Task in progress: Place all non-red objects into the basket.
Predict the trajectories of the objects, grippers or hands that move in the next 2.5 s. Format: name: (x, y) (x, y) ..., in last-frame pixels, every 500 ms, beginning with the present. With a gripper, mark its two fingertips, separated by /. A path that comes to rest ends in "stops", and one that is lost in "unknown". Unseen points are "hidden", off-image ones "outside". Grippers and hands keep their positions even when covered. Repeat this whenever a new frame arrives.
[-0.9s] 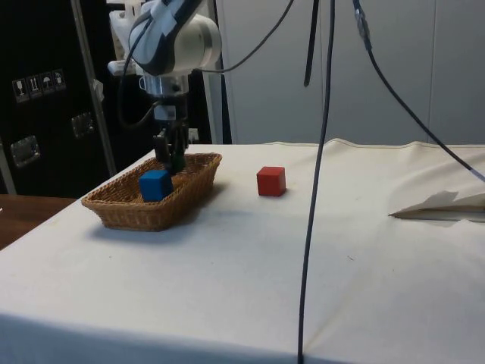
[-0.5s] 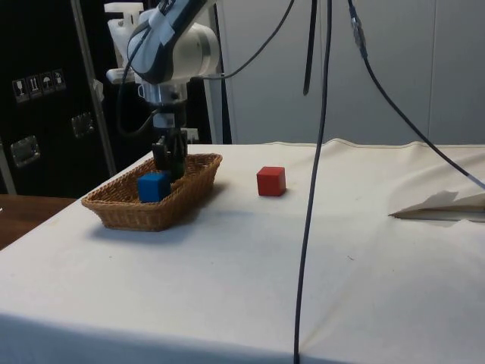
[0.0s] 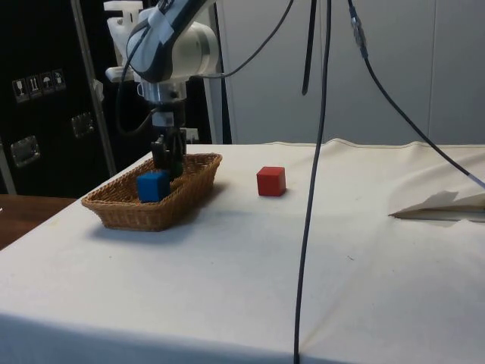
green ball: (171, 168) (171, 165) (162, 181) (151, 181) stops
robot gripper: (166, 177)/(177, 171) (165, 174)/(177, 169) (162, 173)/(178, 165) (160, 166)/(177, 156) (161, 146)/(178, 138) (161, 126)/(180, 120)

